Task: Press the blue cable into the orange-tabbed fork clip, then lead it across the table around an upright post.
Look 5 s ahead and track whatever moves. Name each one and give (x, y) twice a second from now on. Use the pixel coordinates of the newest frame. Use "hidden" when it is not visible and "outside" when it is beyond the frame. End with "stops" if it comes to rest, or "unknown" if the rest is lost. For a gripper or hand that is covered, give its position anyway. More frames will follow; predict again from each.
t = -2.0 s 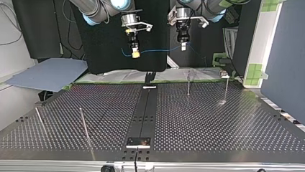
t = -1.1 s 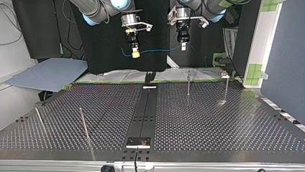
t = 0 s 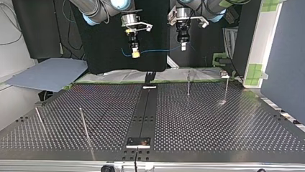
blue cable: (168, 50) (168, 50) (168, 50) (168, 50) (168, 47) (168, 47) (167, 47) (168, 51) (169, 60) (172, 66) (173, 68)
robot's left gripper: (184, 50) (184, 50) (184, 50) (184, 50) (184, 46) (184, 46) (184, 46) (188, 44) (192, 47) (196, 51) (198, 59)
robot's right gripper: (136, 55) (136, 55) (136, 55) (136, 55) (136, 55) (136, 56) (135, 56) (130, 57) (133, 63) (142, 63) (146, 63)

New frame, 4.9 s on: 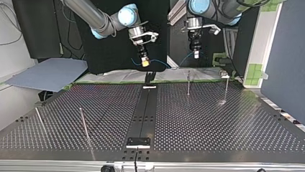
robot's left gripper: (197, 57) (203, 57) (200, 62) (198, 67) (200, 71) (198, 72) (199, 72) (198, 74) (200, 73) (200, 75) (200, 78)
robot's right gripper: (146, 63) (148, 64) (146, 63) (143, 68) (141, 70) (138, 70) (138, 70) stops

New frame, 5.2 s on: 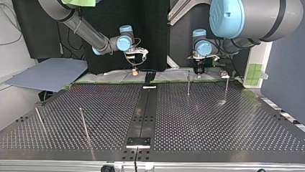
robot's left gripper: (199, 78) (200, 82) (201, 83) (199, 80) (198, 72) (194, 68) (192, 66) (192, 68) stops
robot's right gripper: (136, 72) (134, 75) (131, 78) stops

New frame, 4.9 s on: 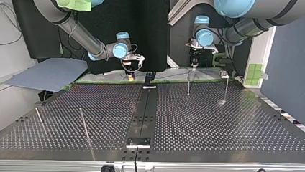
robot's left gripper: (193, 68) (194, 71) (185, 72) (174, 72) (172, 73) (172, 78) (173, 79) (175, 80) (176, 79) (178, 78) (174, 78)

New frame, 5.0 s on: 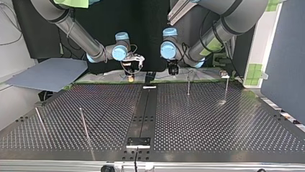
blue cable: (166, 77) (164, 79) (161, 86) (157, 95) (150, 102) (136, 110) (127, 110) (124, 115) (118, 117) (118, 128) (113, 133)
robot's left gripper: (174, 78) (165, 80) (163, 89) (164, 96) (164, 104) (156, 110) (142, 110) (135, 116) (125, 120) (120, 133) (111, 138)
robot's right gripper: (132, 78) (131, 84) (128, 94) (122, 107) (109, 120) (78, 131) (59, 133) (51, 130) (42, 130) (38, 130) (35, 129)

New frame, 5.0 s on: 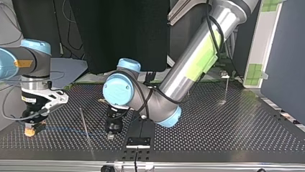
blue cable: (113, 133) (111, 133) (112, 128) (117, 118) (120, 113) (120, 113) (119, 114) (119, 115) (120, 115) (131, 108) (132, 108)
robot's left gripper: (111, 138) (102, 144) (105, 136) (109, 127) (111, 120) (117, 120) (117, 119) (117, 119) (119, 119) (123, 117) (125, 117)
robot's right gripper: (35, 129) (33, 129) (36, 132) (53, 123) (70, 112) (72, 102) (87, 86) (88, 81) (87, 77) (85, 75) (82, 74)

